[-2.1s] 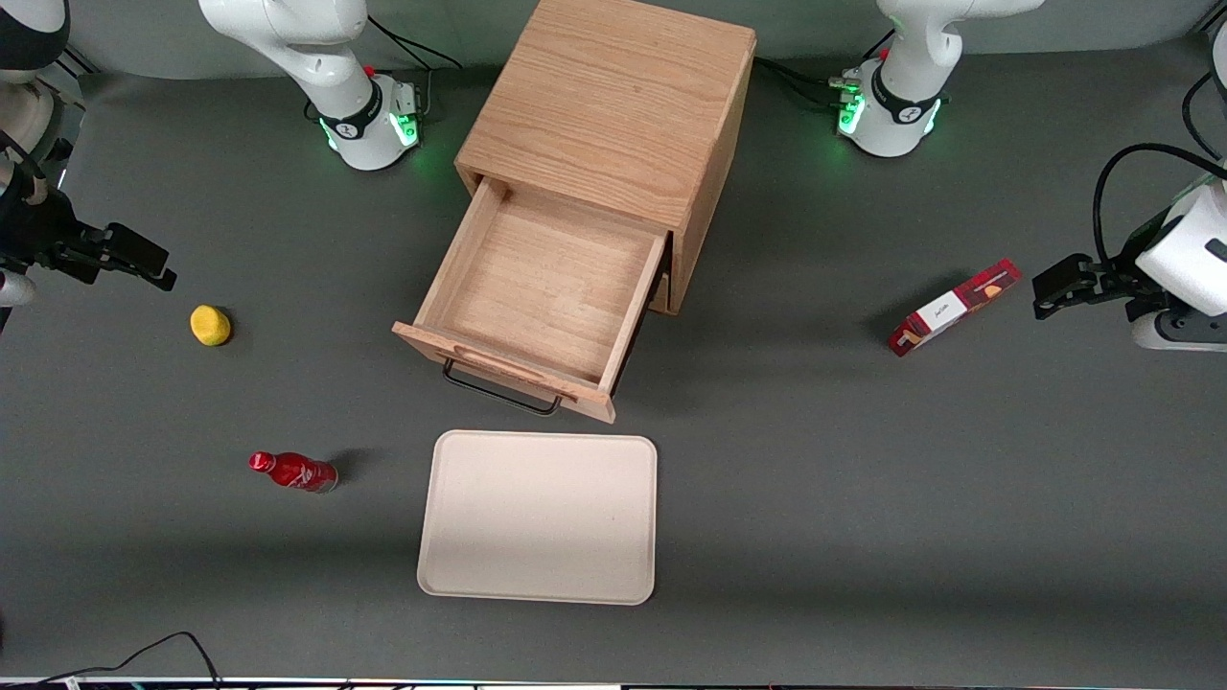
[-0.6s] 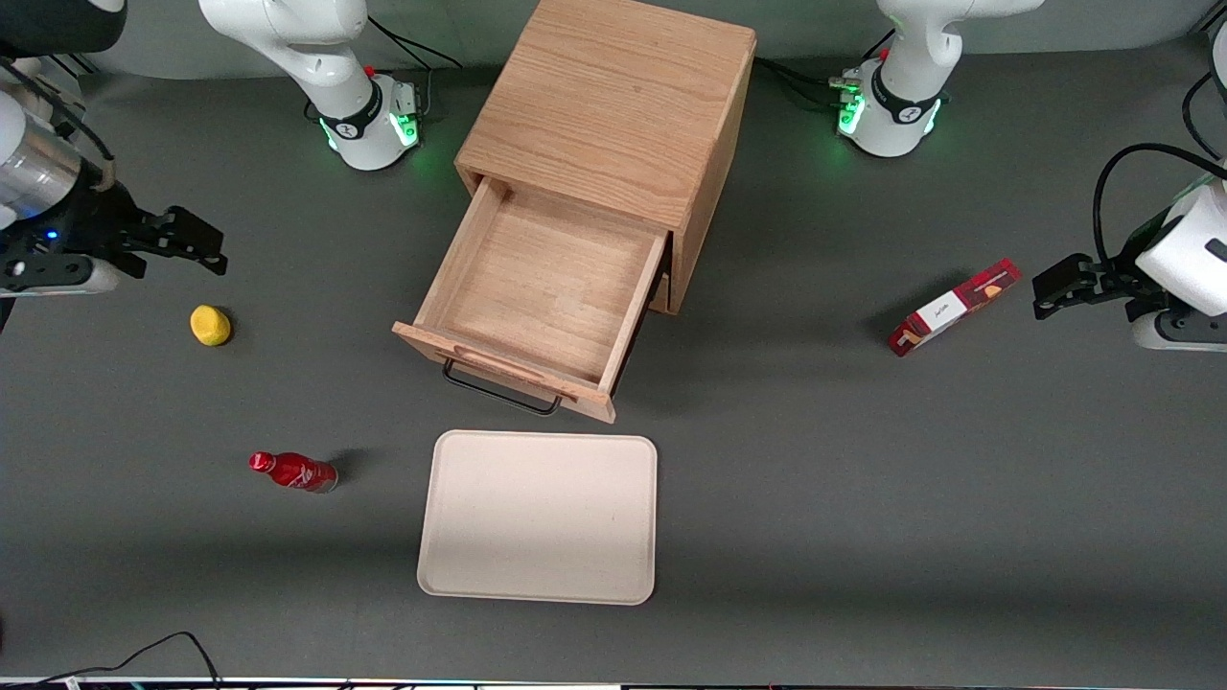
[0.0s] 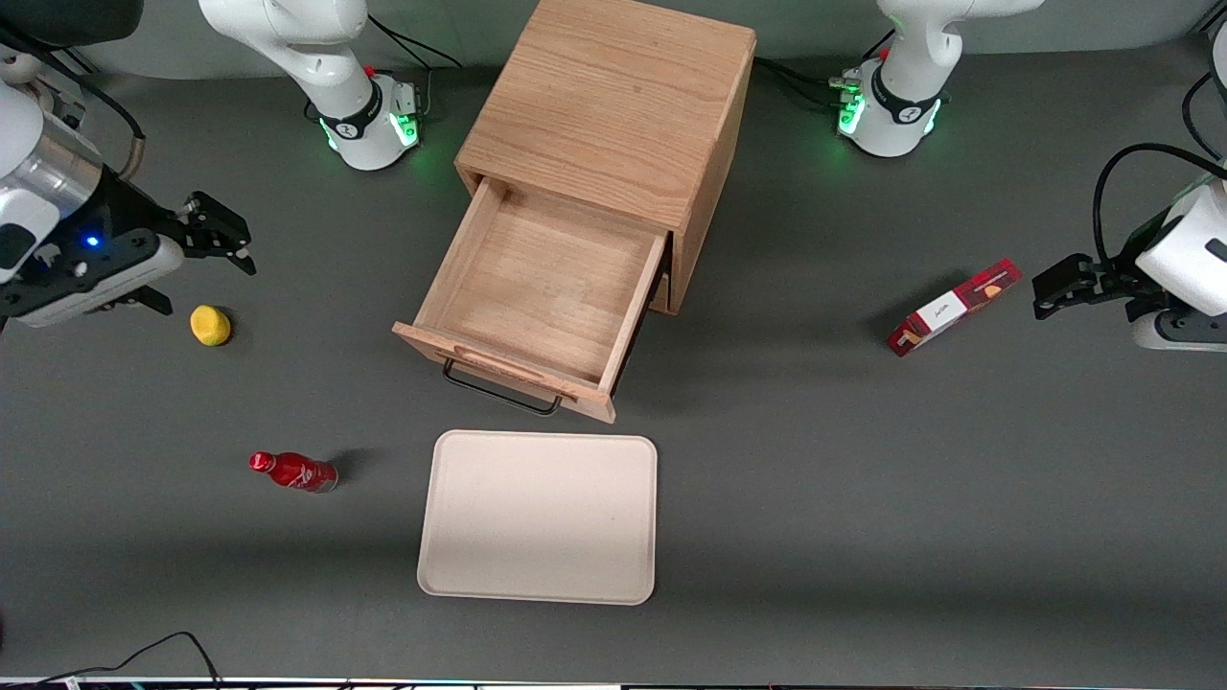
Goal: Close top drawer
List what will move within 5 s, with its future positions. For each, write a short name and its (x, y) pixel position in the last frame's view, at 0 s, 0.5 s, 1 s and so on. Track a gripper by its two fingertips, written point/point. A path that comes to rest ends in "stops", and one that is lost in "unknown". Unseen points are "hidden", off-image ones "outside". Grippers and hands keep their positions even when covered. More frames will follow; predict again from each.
gripper: (174, 305)/(250, 269) (255, 356)/(318, 295) (383, 405)/(425, 341) (428, 423)/(462, 362) (423, 445)/(457, 387) (441, 441)/(475, 385) (453, 443)/(484, 390) (459, 440)/(491, 390) (463, 437)/(495, 387) (468, 430)/(498, 382) (473, 422)/(502, 374)

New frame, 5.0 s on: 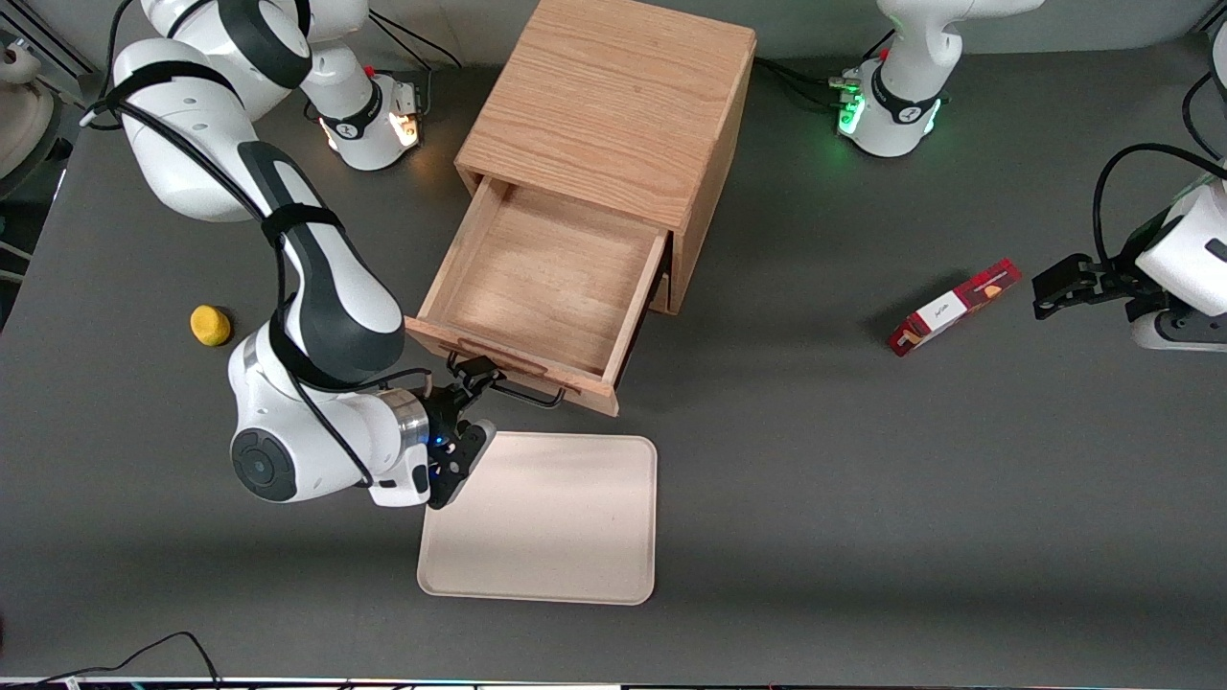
wooden top drawer: (544, 286) (554, 264) (564, 240) (570, 223) (579, 203) (585, 187) (593, 169) (600, 151) stops
gripper: (473, 423)/(502, 376) (490, 402)/(519, 355) (498, 373)/(527, 325) (505, 357)/(533, 308) (510, 331)/(538, 283) (519, 316)/(549, 268) (532, 298)/(563, 251) (542, 285)/(574, 238) (548, 277)/(580, 230) (545, 276)/(579, 229) (512, 262)/(553, 211)

